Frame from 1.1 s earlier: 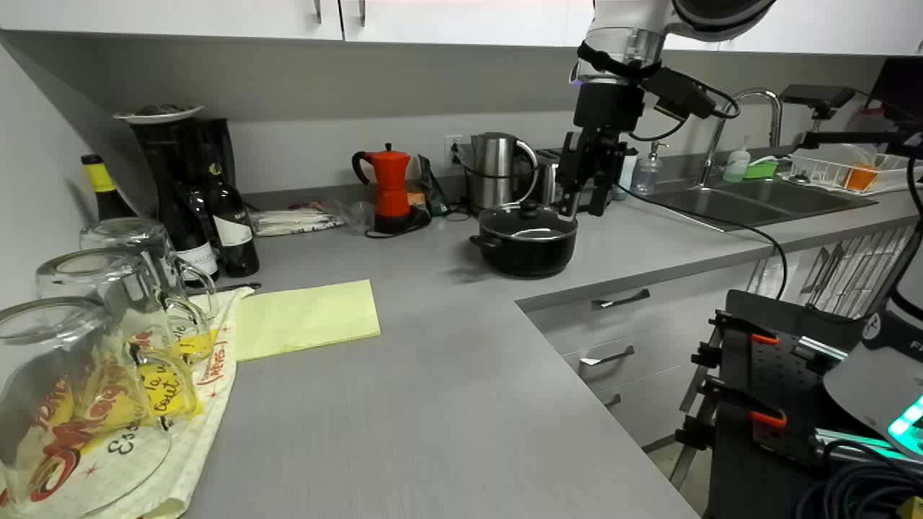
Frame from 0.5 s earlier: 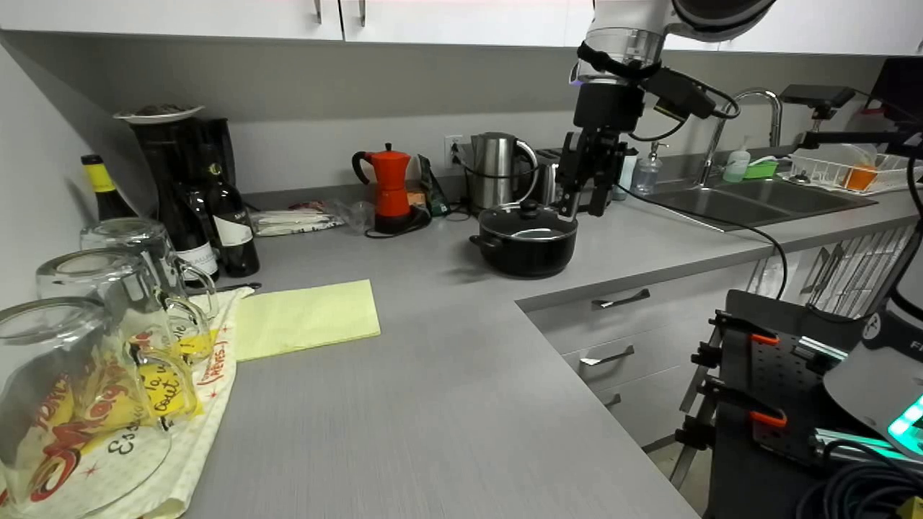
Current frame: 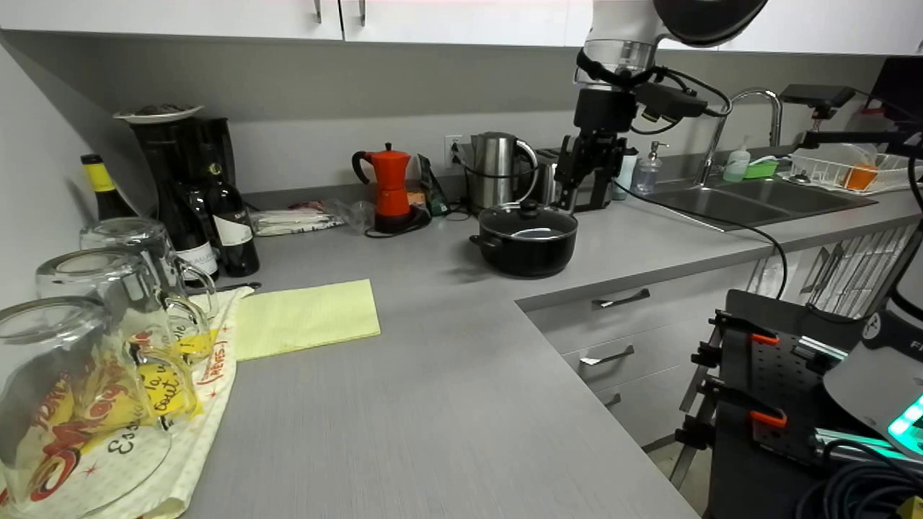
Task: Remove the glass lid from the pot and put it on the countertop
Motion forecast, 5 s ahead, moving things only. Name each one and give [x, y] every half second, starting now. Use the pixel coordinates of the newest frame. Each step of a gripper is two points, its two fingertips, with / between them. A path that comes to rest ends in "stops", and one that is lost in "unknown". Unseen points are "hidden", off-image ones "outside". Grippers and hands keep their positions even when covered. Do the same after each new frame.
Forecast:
gripper: [593, 205]/[565, 213] [591, 181]/[557, 187] [580, 168]/[543, 170] [569, 169]/[532, 169] [557, 180]/[522, 179] [546, 191]/[511, 192] [543, 200]/[509, 201] [545, 202]/[511, 204] [543, 206]/[517, 207] [539, 207]/[521, 208] [544, 197]/[526, 198]

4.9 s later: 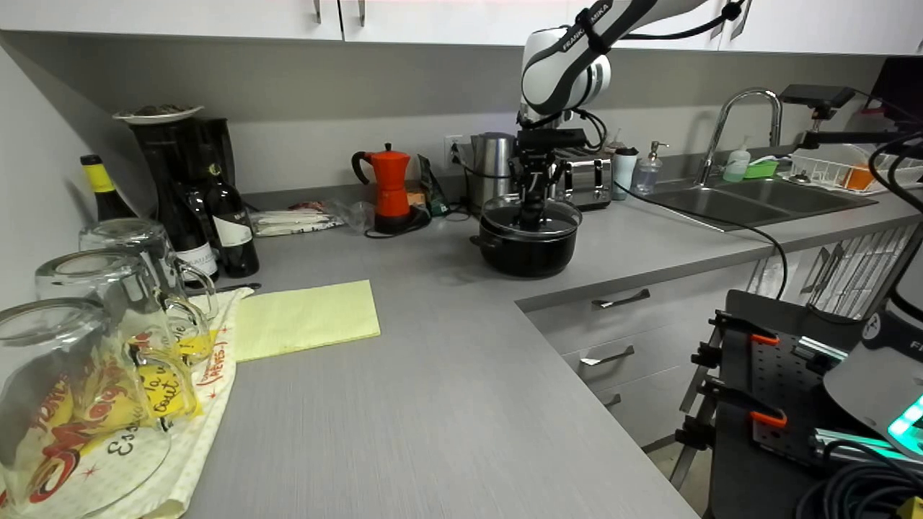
glass lid with black knob: [531, 216] [554, 203] [583, 201] [609, 207] [622, 221] [629, 232] [625, 236] [619, 241] stops
gripper: [542, 200]/[524, 200] [562, 187]/[543, 188] [593, 184]/[574, 184] [623, 192]/[604, 191] [636, 209]/[617, 206] [641, 223]/[623, 221] [636, 224]/[618, 221] [629, 231]/[611, 228] [625, 235]/[608, 233] [624, 234]/[606, 232] [629, 227]/[599, 223]

